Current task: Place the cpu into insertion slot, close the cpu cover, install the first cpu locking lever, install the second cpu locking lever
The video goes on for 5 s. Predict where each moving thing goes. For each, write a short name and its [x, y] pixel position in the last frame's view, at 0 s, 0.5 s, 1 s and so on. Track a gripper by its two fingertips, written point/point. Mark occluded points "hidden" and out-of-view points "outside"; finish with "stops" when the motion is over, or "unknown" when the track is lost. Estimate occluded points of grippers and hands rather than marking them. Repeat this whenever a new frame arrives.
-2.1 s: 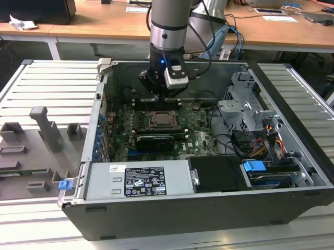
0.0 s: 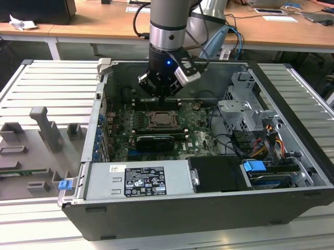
metal CPU locking lever: [147, 107] [147, 107] [147, 107] [147, 107] [147, 107] [147, 107] [147, 107] [147, 107] [151, 107] [156, 107] [160, 107]
gripper: [161, 109]/[161, 109] [156, 109]/[156, 109] [149, 109]/[149, 109] [143, 108]/[143, 108] [140, 107]/[140, 107] [139, 105]/[139, 105] [139, 103]/[139, 103] [139, 102]/[139, 102] [142, 101]/[142, 101] [150, 101]/[150, 101] [153, 102]/[153, 102]

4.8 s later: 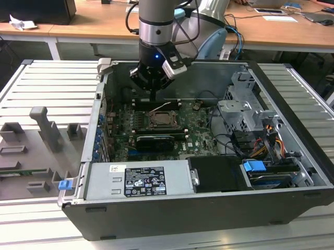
gripper: [153, 102]/[153, 102] [153, 101]/[153, 101] [154, 101]/[153, 101] [154, 102]/[154, 102] [157, 103]/[156, 103] [159, 105]/[159, 105] [161, 105]/[161, 105] [163, 105]/[162, 106] [164, 106]/[164, 106] [165, 107]/[165, 108] [166, 109]/[166, 109]

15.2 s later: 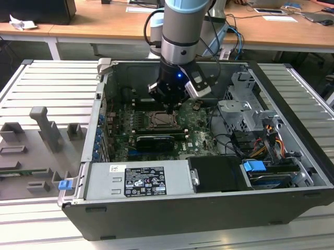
gripper: [170, 115]/[170, 115] [171, 117]/[171, 117] [171, 121]/[171, 121] [164, 124]/[164, 124] [158, 127]/[158, 127] [156, 127]/[156, 127] [154, 129]/[154, 129] [152, 131]/[152, 131] stops

